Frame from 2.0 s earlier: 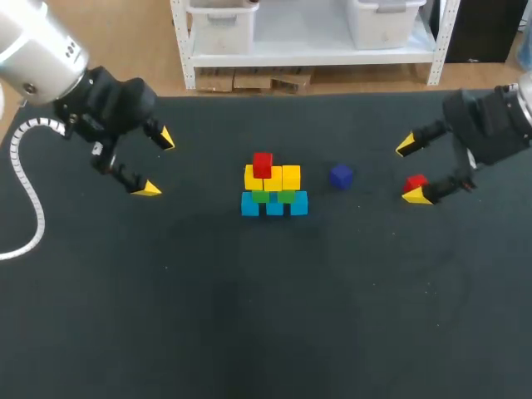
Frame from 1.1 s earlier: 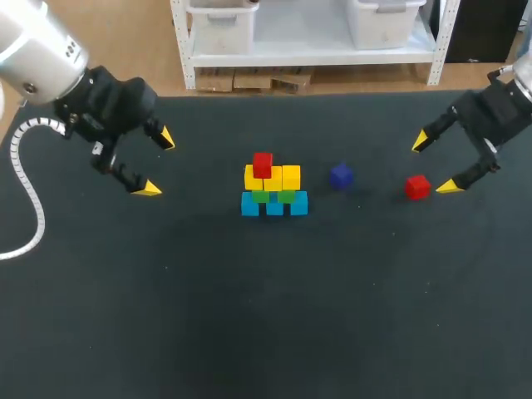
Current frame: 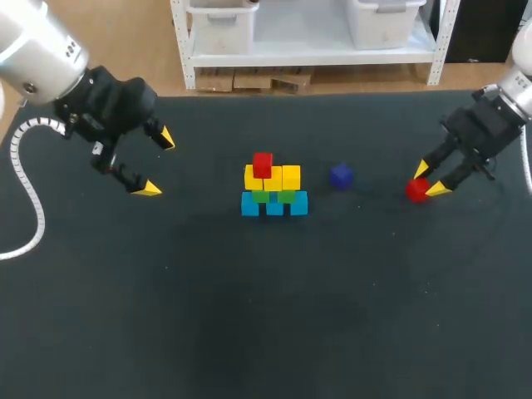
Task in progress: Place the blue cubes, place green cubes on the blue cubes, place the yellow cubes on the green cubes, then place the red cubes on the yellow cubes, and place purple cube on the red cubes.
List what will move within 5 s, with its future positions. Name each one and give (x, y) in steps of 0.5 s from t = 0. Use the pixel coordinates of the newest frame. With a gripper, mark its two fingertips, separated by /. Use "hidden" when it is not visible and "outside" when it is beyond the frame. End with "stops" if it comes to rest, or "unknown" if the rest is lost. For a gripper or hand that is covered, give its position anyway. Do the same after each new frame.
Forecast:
red cube: (418, 190) (417, 172) (381, 164) (344, 157) (312, 161) (297, 161) (286, 161) (283, 162) stops
robot's right gripper: (426, 193)/(417, 181) (425, 176)/(418, 164) (393, 157)/(391, 146) (349, 162)/(348, 150) (317, 166)/(317, 154) (300, 166)/(299, 153) (290, 167)/(289, 154) (288, 168)/(288, 155) (286, 168)/(286, 155) (287, 174)/(287, 151) (313, 175)/(306, 138)

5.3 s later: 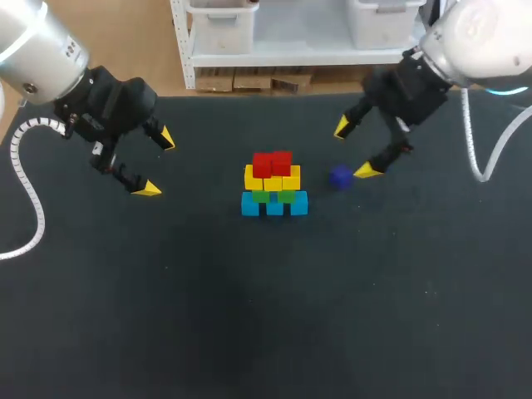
purple cube: (342, 176) (342, 176) (342, 176) (342, 177) (345, 169) (346, 149) (335, 142) (323, 138) (304, 142) (284, 146) (275, 148)
robot's right gripper: (356, 174)/(339, 138) (372, 186)/(346, 152) (362, 183)/(336, 152) (348, 180)/(336, 167) (350, 173)/(340, 164) (350, 143)/(345, 135) (348, 125)/(344, 116) (323, 137)/(321, 126) (294, 145)/(295, 131) (281, 151)/(283, 136) (274, 152)/(275, 138)

